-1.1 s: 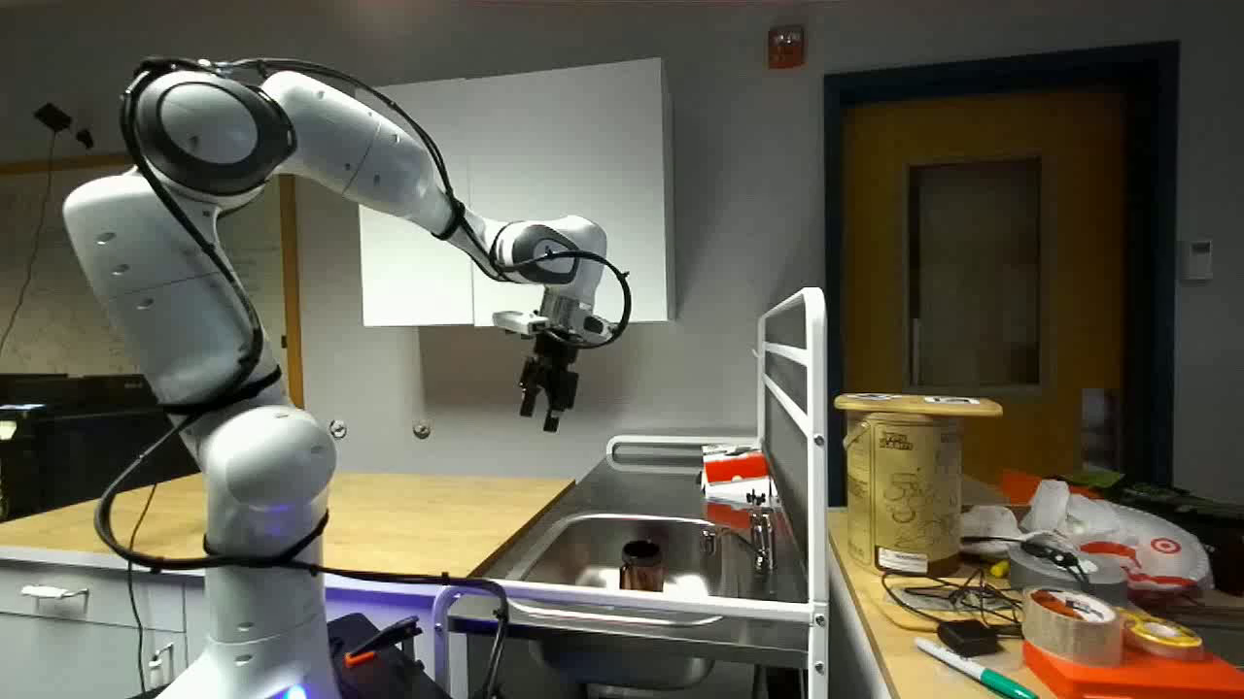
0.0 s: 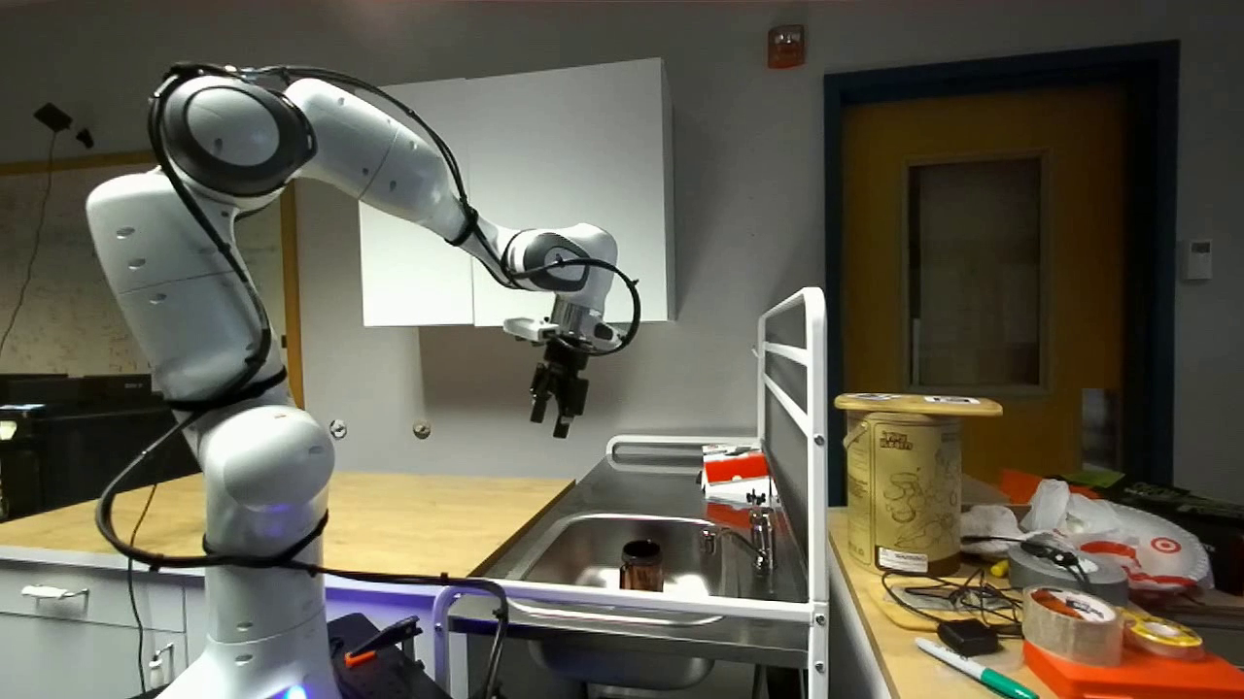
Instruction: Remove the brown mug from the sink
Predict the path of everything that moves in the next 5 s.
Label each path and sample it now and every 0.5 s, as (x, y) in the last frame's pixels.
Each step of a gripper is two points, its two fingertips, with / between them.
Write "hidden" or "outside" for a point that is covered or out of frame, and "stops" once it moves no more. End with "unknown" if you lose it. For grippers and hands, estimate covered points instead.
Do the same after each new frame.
brown mug: (641, 569) (641, 569) (641, 569) (641, 569) (641, 569) (642, 569) (644, 568) (646, 567) (647, 566) (649, 561) (652, 539)
gripper: (560, 437)/(538, 423) (612, 458)/(592, 443) (641, 486)/(623, 471) (646, 519)/(629, 504) (645, 547)/(628, 532) (653, 559)/(636, 543) (661, 583)/(646, 566) (656, 589)/(650, 582) (657, 582)/(656, 580) (659, 573)/(657, 571) (657, 570)/(656, 569)

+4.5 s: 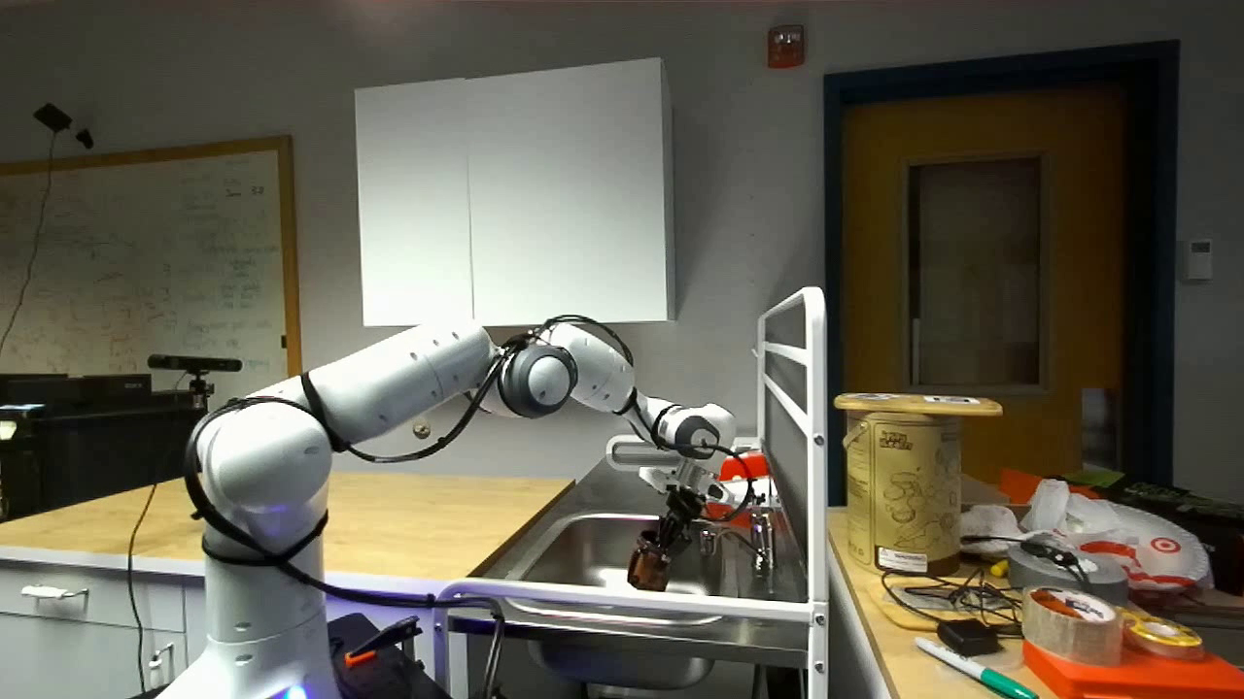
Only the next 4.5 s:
brown mug: (649, 561) (652, 538) (655, 514) (657, 469) (676, 459) (695, 466) (694, 473) (685, 486) stops
gripper: (659, 573)/(658, 571) (657, 569)/(656, 568) (661, 527)/(660, 525) (661, 469)/(660, 468) (683, 461)/(682, 460) (701, 468)/(700, 467) (701, 471)/(700, 471) (689, 491)/(688, 490) stops

